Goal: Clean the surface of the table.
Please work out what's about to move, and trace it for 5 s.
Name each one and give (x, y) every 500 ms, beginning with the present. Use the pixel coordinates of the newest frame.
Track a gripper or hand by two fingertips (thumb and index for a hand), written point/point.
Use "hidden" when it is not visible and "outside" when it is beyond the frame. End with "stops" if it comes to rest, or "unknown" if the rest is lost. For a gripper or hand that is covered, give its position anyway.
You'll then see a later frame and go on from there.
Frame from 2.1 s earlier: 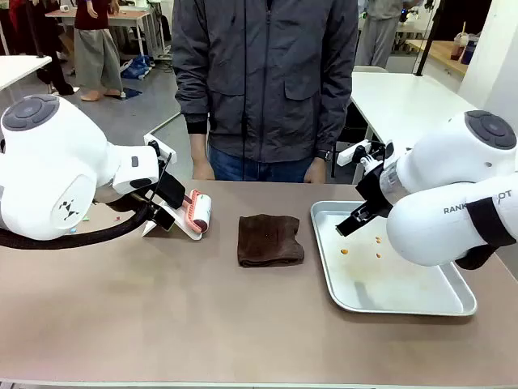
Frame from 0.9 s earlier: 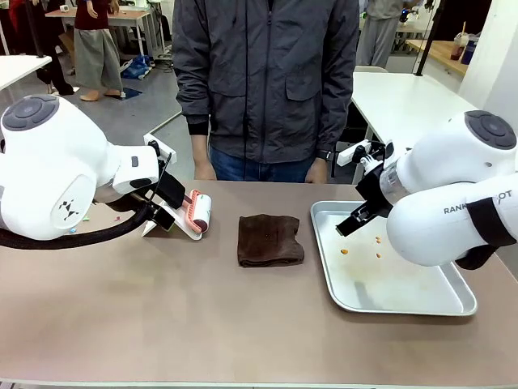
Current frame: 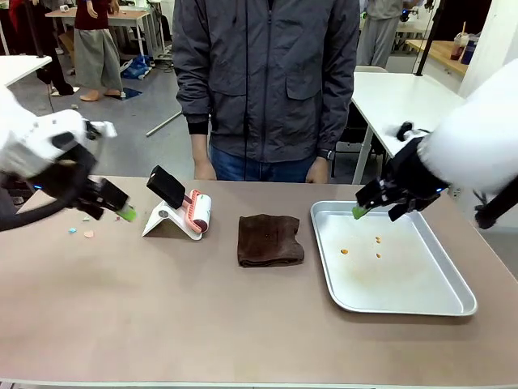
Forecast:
robot's left gripper: (132, 220)/(104, 217) (18, 179)/(11, 196) outside (11, 148)/(18, 171) (8, 147)/(17, 171) (38, 137)/(48, 158) (111, 144)/(107, 158) (161, 171)/(141, 181) (143, 183)/(118, 192) (145, 182)/(120, 191) (162, 176)/(132, 193)
robot's right gripper: (389, 217)/(356, 214) (421, 187)/(406, 155) (495, 201)/(495, 159) outside outside (497, 208)/(488, 176) (403, 203)/(382, 187) (341, 196)/(311, 180) (330, 210)/(301, 190) (330, 209)/(300, 190) (311, 221)/(280, 206)

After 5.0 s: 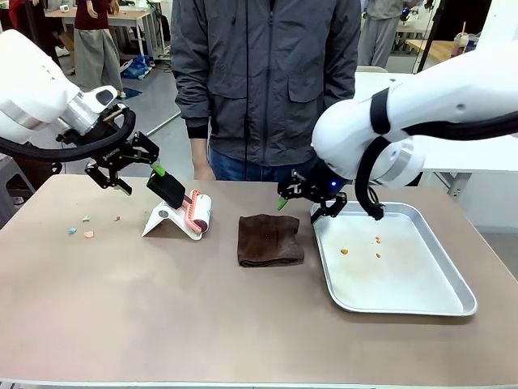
pink lint roller with black handle: (183, 200) (183, 200) (183, 200) (183, 200) (183, 200) (183, 200) (184, 201) (185, 187) (186, 169) (173, 159) (129, 155)
folded brown cloth: (270, 241) (270, 241) (270, 241) (270, 241) (270, 241) (271, 241) (273, 240) (276, 229) (279, 216) (272, 190) (303, 201)
robot's left gripper: (162, 176)/(132, 193) (173, 173)/(143, 191) (175, 176)/(146, 194) (178, 175)/(149, 194) (175, 181)/(159, 192) (170, 182)/(162, 188) (171, 181)/(164, 185) (171, 178)/(164, 183) (169, 153)/(163, 159) (155, 140)/(152, 148) (105, 139)/(104, 148)
robot's right gripper: (311, 221)/(280, 206) (303, 229)/(269, 222) (300, 235)/(265, 234) (298, 239)/(264, 236) (287, 241)/(272, 240) (280, 239)/(275, 239) (282, 237)/(277, 237) (281, 236)/(276, 235) (283, 210)/(279, 207) (275, 182)/(273, 177) (302, 194)/(302, 188)

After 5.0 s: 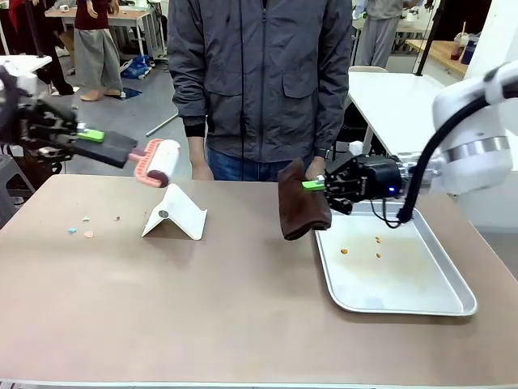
pink lint roller with black handle: (129, 155) (59, 168) (27, 175) (16, 182) (16, 182) (16, 182) (16, 182) (16, 182) (19, 186) (27, 199) (35, 217)
folded brown cloth: (303, 201) (374, 189) (428, 187) (455, 194) stops
hand on the left: (213, 182)/(206, 190) (213, 182)/(206, 190) (213, 182)/(206, 190) (213, 181)/(205, 190) (213, 180)/(205, 189) (204, 174)/(193, 184) (139, 148)/(117, 169) (140, 150)/(118, 172) stops
robot's left gripper: (105, 139)/(104, 148) (8, 152)/(11, 162) outside outside outside outside outside outside outside outside outside
robot's right gripper: (302, 194)/(302, 188) (374, 187)/(376, 180) (451, 179)/(453, 173) (460, 186)/(463, 179) stops

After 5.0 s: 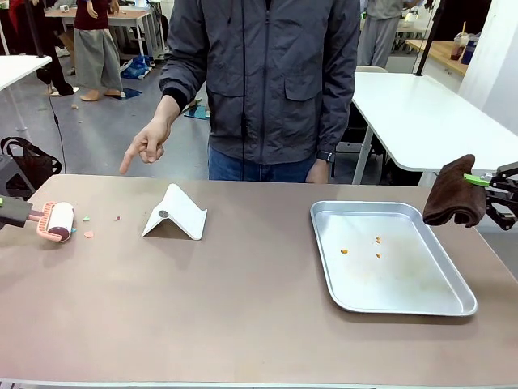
pink lint roller with black handle: (35, 217) (34, 218) (44, 216) (56, 215) (70, 213) (88, 210) (97, 202) (72, 181) (13, 151) (2, 142) (2, 142)
hand on the left: (142, 151)/(121, 173) (146, 150)/(123, 171) (159, 159)/(141, 177) (174, 171)/(162, 184) (185, 182)/(179, 191) (186, 184)/(180, 193) (198, 182)/(191, 190) (217, 182)/(209, 190) (230, 182)/(223, 190) stops
hand on the right: (307, 184)/(312, 193) (305, 184)/(310, 193) (301, 184)/(307, 193) (298, 185)/(303, 193) (295, 186)/(300, 195) (296, 187)/(301, 196) (298, 184)/(304, 193) (309, 184)/(314, 193) (320, 186)/(325, 194) (317, 186)/(322, 194) (315, 186)/(320, 194)
robot's left gripper: outside outside (5, 207)/(1, 214) (23, 206)/(20, 213) (48, 204)/(44, 211) (66, 202)/(62, 209) (78, 199)/(75, 206) (52, 161)/(51, 169) outside outside outside

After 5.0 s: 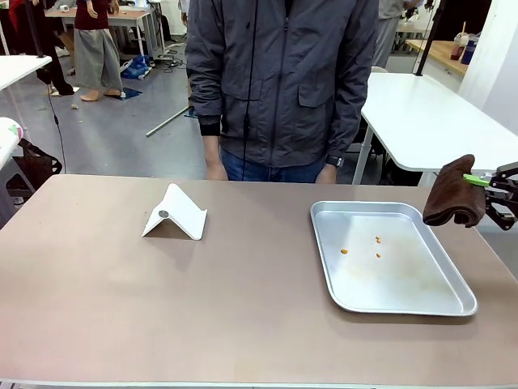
folded brown cloth: (455, 194) (455, 194) (455, 194) (441, 202) (417, 215) (408, 224) (403, 233) (398, 242) (379, 247) (356, 251) (346, 252)
robot's right gripper: (460, 186)/(462, 179) (460, 186)/(462, 179) (460, 186)/(462, 179) (460, 186)/(462, 179) (420, 208)/(419, 203) (416, 225)/(412, 222) (421, 231)/(416, 230) (395, 243)/(391, 240) (375, 246)/(371, 243) (345, 250)/(341, 247) (332, 254)/(328, 251)

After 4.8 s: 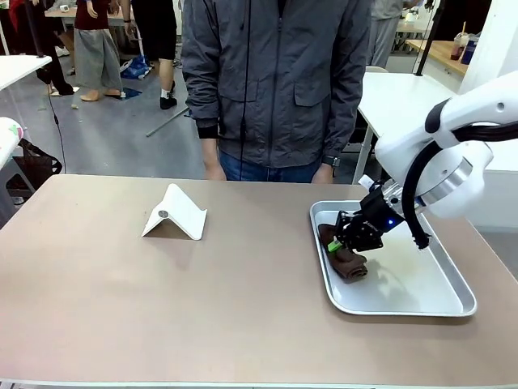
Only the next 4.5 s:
folded brown cloth: (342, 253) (351, 250) (359, 246) (371, 236) (384, 226) (398, 211) (429, 190) stops
robot's right gripper: (334, 253)/(330, 250) (335, 253)/(331, 251) (354, 246)/(350, 244) (393, 242)/(390, 239) (411, 236)/(407, 232) (398, 207)/(397, 201) (427, 181)/(429, 175) stops

